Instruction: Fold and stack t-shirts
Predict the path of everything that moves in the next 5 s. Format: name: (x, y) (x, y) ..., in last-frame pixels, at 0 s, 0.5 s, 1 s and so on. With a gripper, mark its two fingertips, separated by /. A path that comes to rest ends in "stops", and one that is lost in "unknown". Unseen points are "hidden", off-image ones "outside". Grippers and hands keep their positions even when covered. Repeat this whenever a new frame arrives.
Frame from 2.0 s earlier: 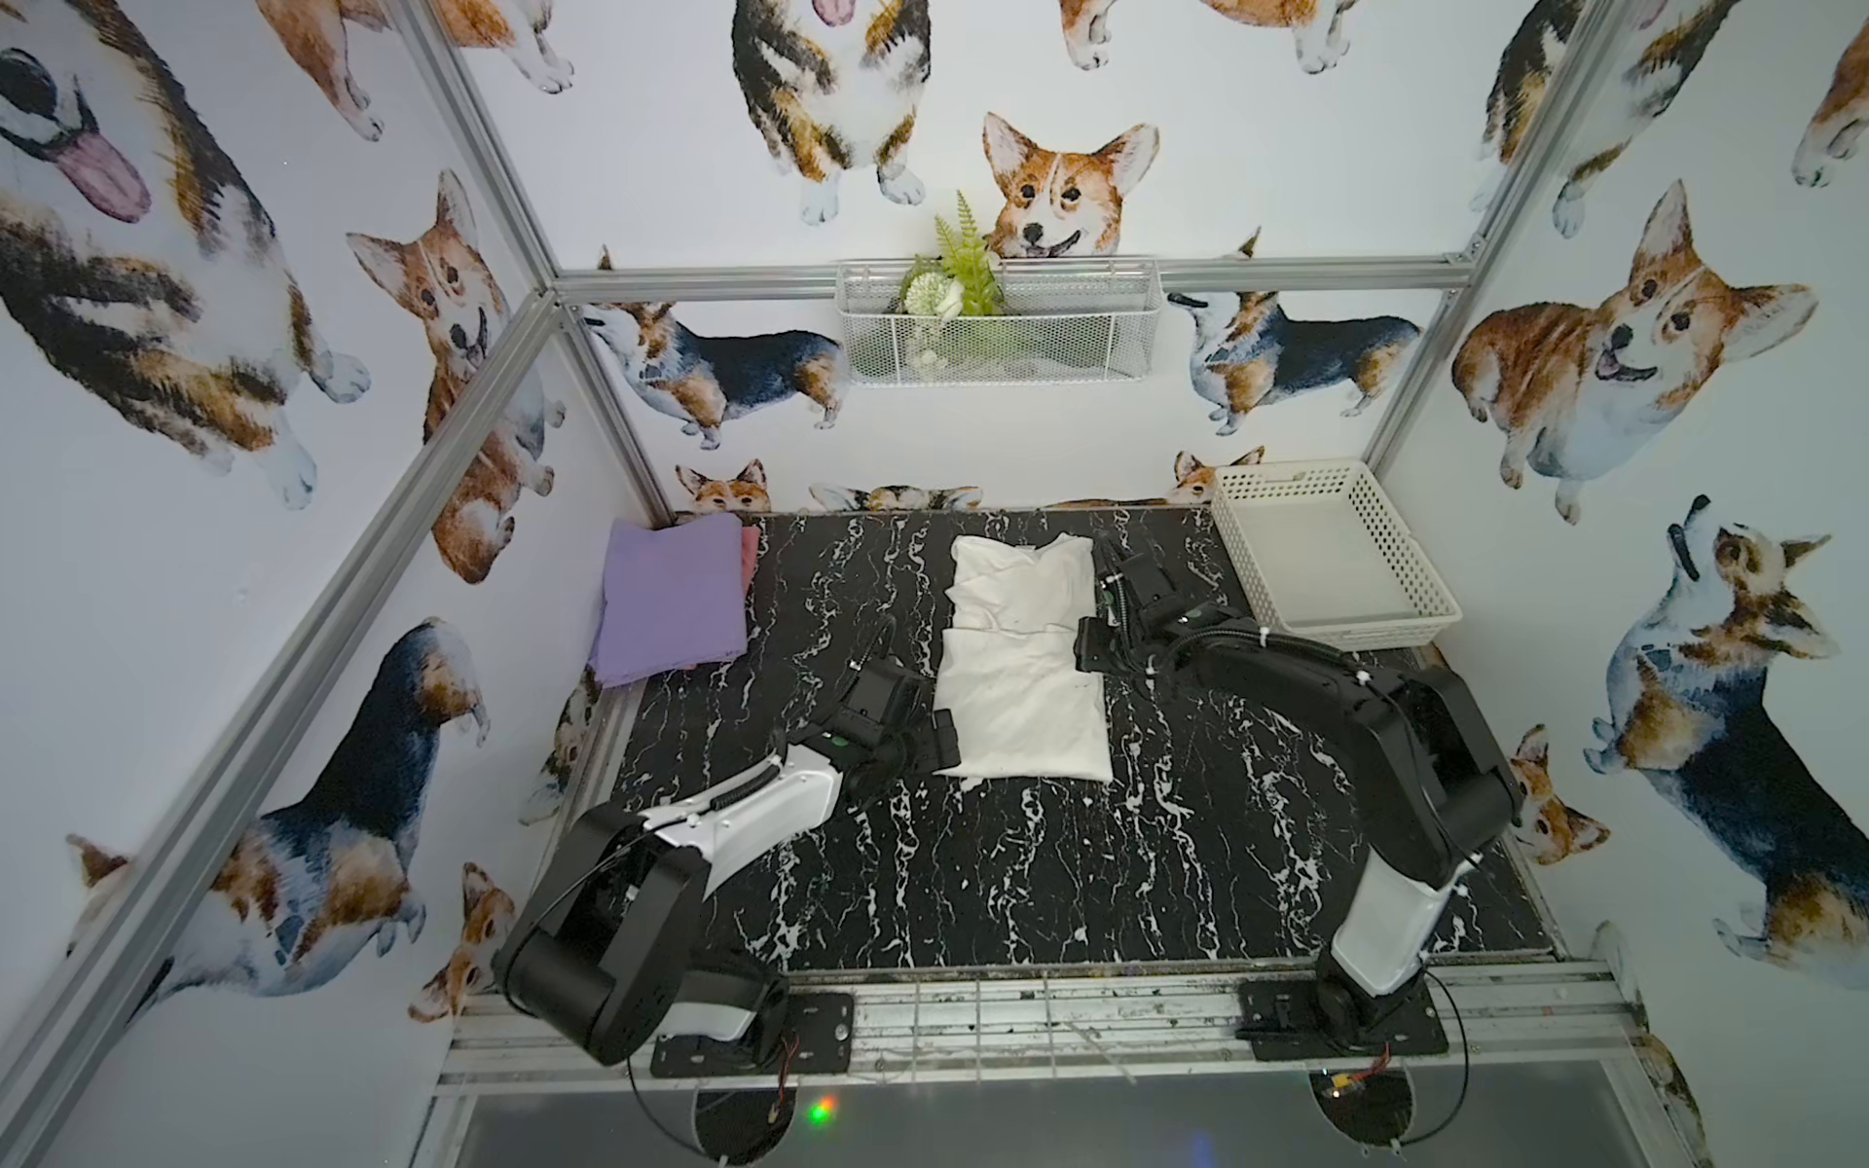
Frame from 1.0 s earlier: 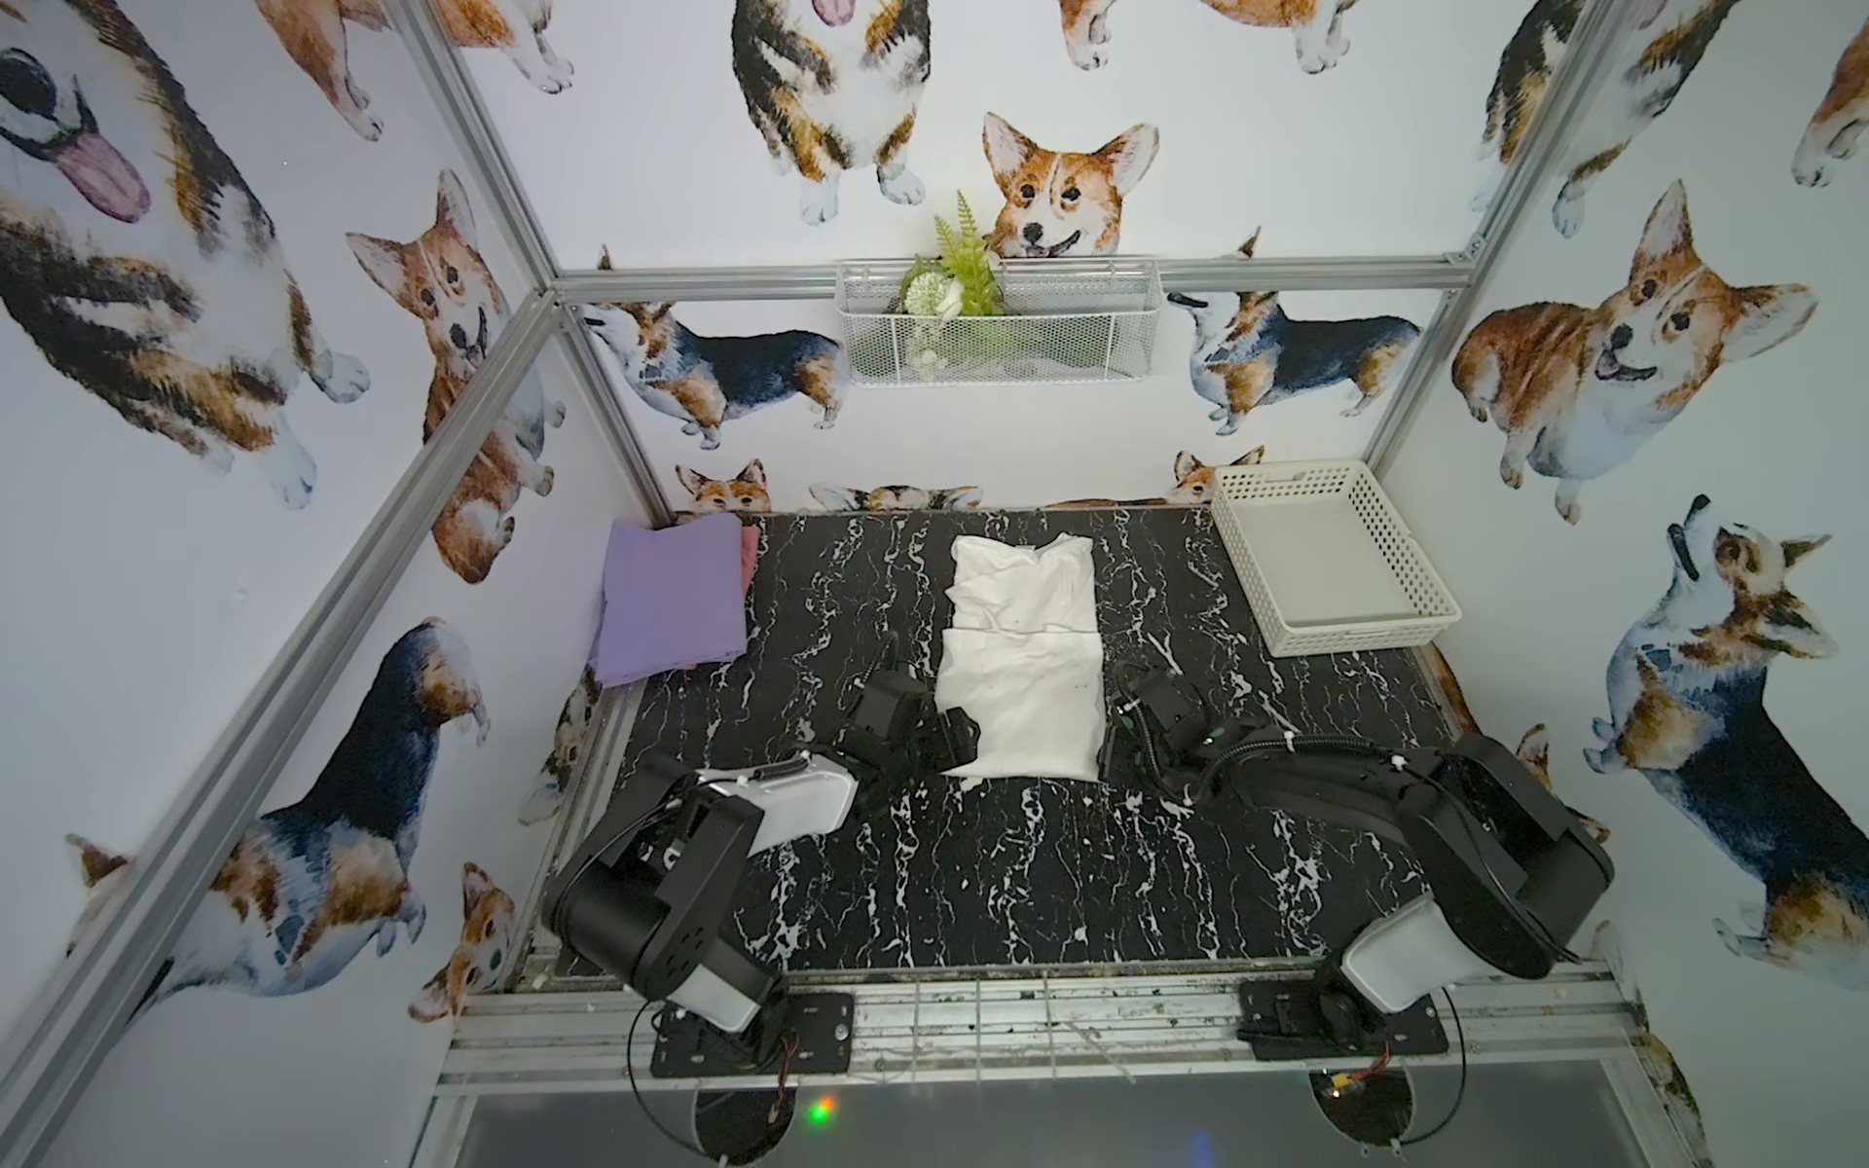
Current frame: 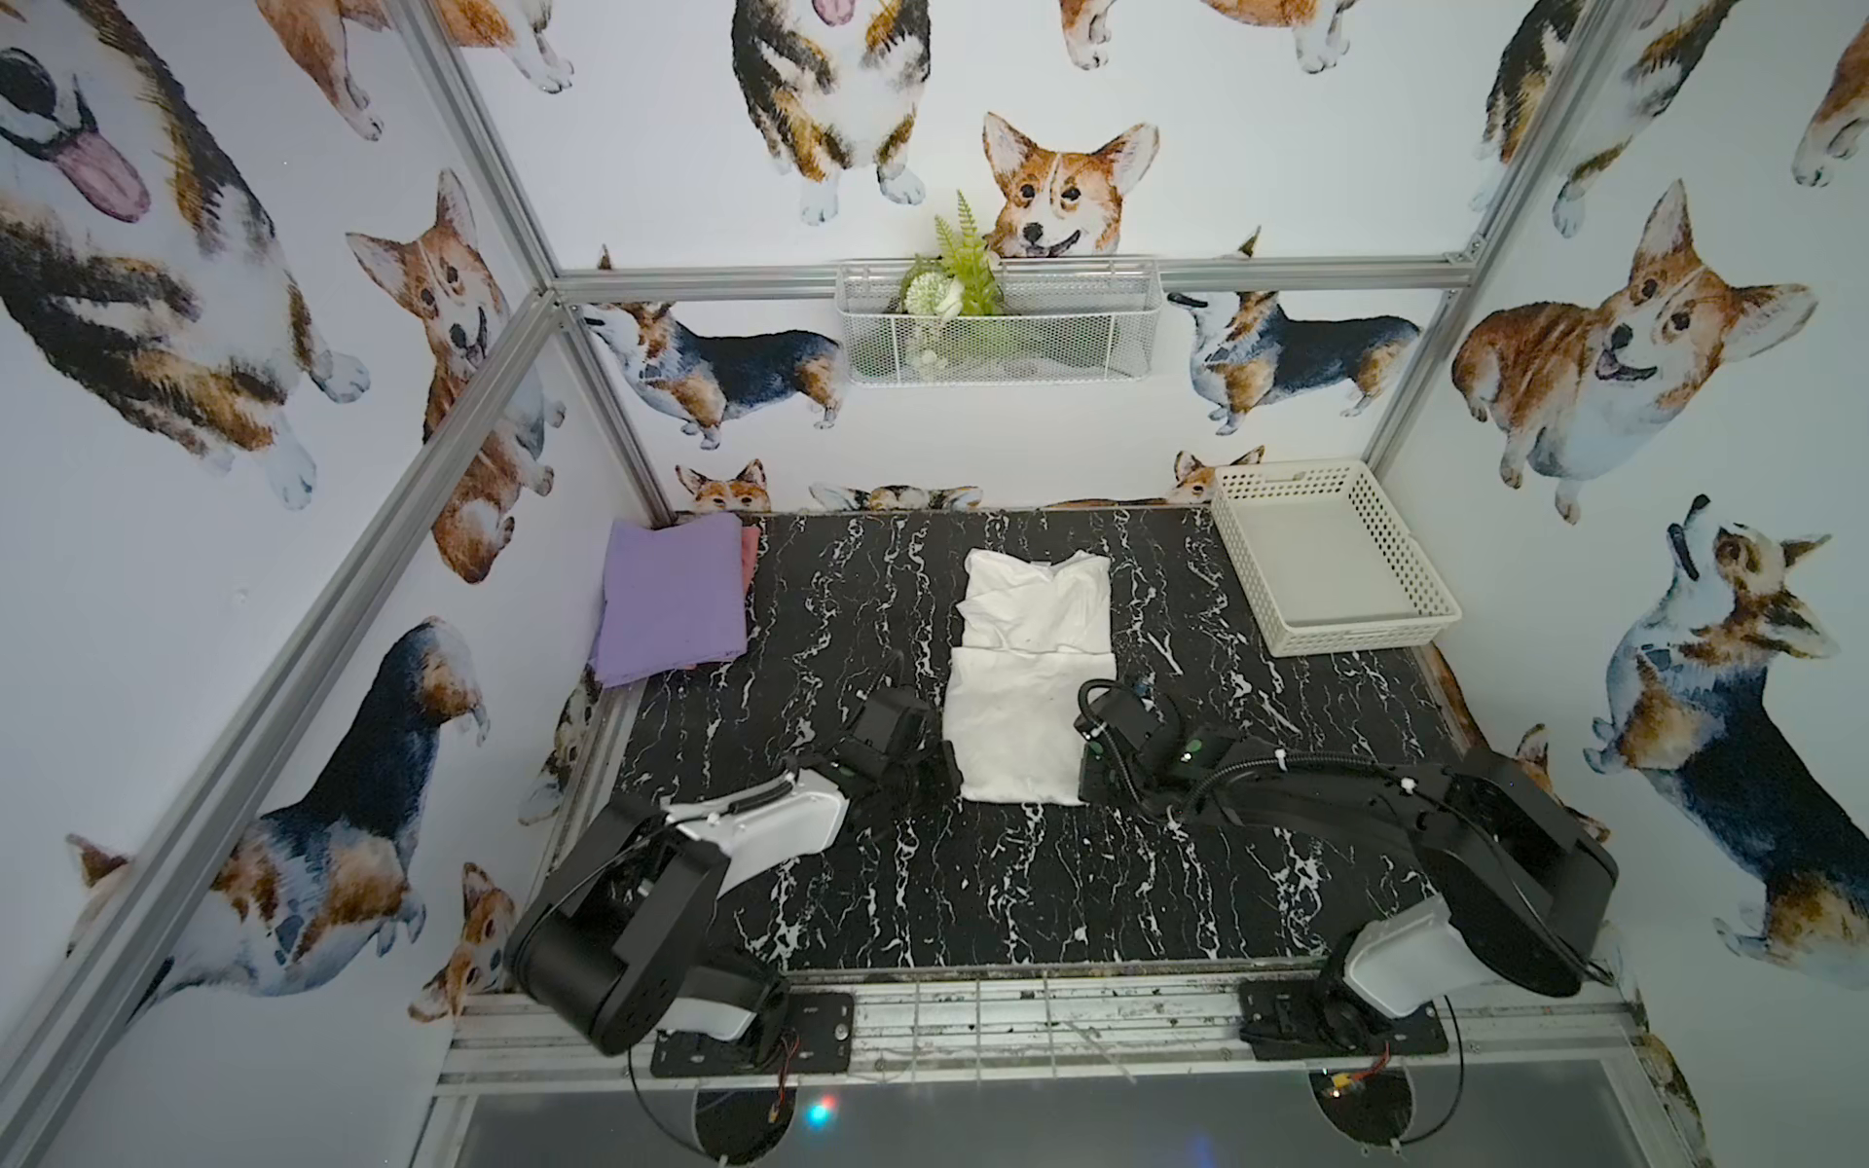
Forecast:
white t-shirt: (1031, 680) (1030, 702) (1029, 724) (1027, 738) (1021, 718) (1021, 713) (1022, 696) (1022, 677) (1031, 697) (1047, 728) (1053, 731)
left gripper: (958, 797)/(952, 780) (967, 778)/(961, 762) (977, 760)/(971, 744) (982, 733)/(976, 718) (977, 690)/(971, 676) (963, 697)/(954, 666) (950, 705)/(939, 660) (945, 696)/(933, 648) (936, 688)/(926, 640) (934, 701)/(926, 654) (964, 724)/(957, 686)
right gripper: (1086, 783)/(1083, 800) (1080, 764)/(1078, 780) (1074, 745)/(1073, 760) (1066, 721)/(1066, 736) (1048, 683)/(1048, 697) (1008, 670)/(1012, 704) (1000, 640)/(1002, 682) (989, 626)/(988, 666) (976, 692)/(977, 726) (1051, 757)/(1048, 780) (1120, 770)/(1116, 799)

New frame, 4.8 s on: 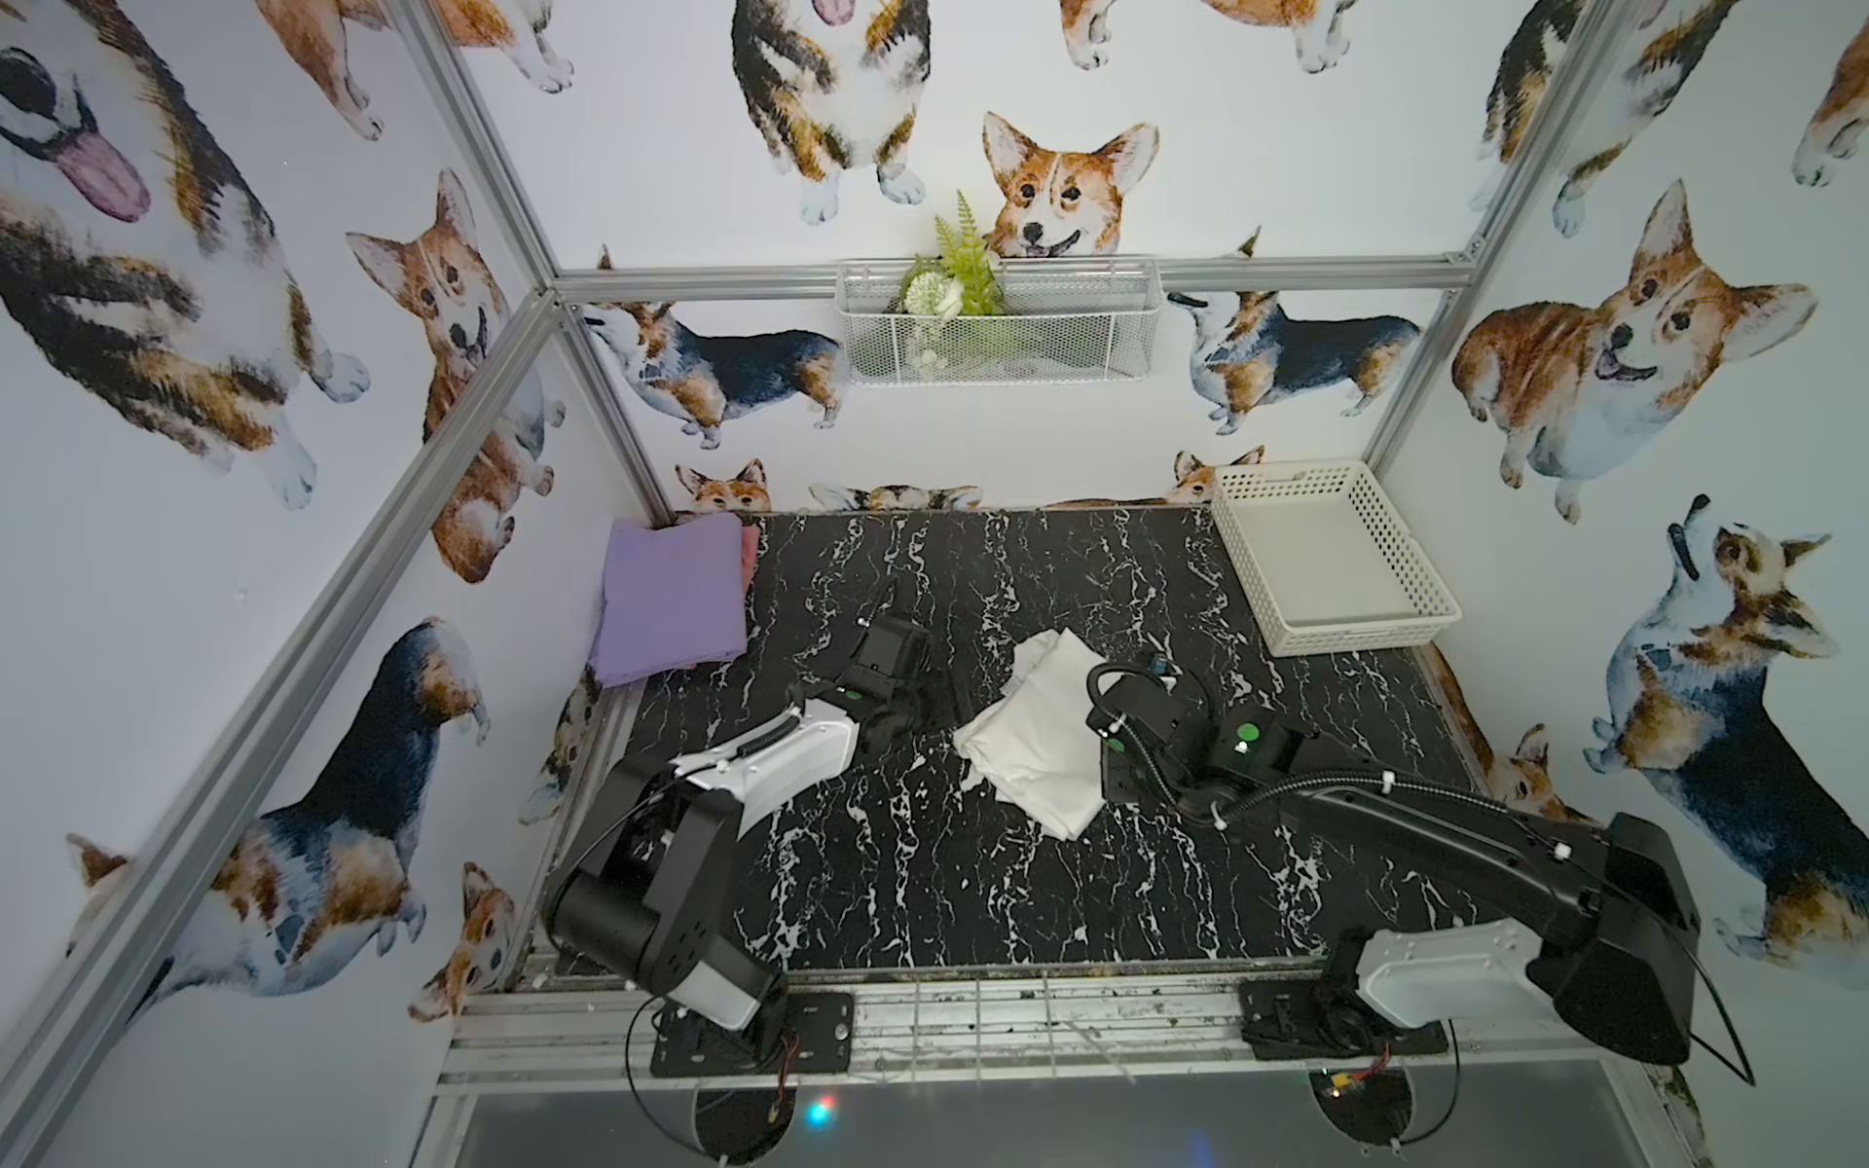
white t-shirt: (1048, 730) (1059, 731) (1070, 733) (988, 698) (839, 644) (744, 594) (708, 599) (695, 599) stops
left gripper: (946, 724)/(940, 680) (990, 723)/(983, 694) (1034, 722)/(1025, 707) (973, 673)/(965, 663) (853, 596)/(845, 590) (745, 530)/(736, 524) (668, 533)/(664, 527) (599, 584)/(628, 581) (719, 585)/(755, 579) (818, 706)/(812, 680) (832, 717)/(826, 694)
right gripper: (1107, 768)/(1104, 797) (1140, 772)/(1134, 802) (1173, 776)/(1165, 808) (1182, 784)/(1174, 816) (1180, 790)/(1174, 822) (1161, 794)/(1155, 828) (1160, 794)/(1154, 829) (1165, 794)/(1159, 829) (1198, 756)/(1190, 790) (1256, 697)/(1250, 725) (1246, 703)/(1240, 729)

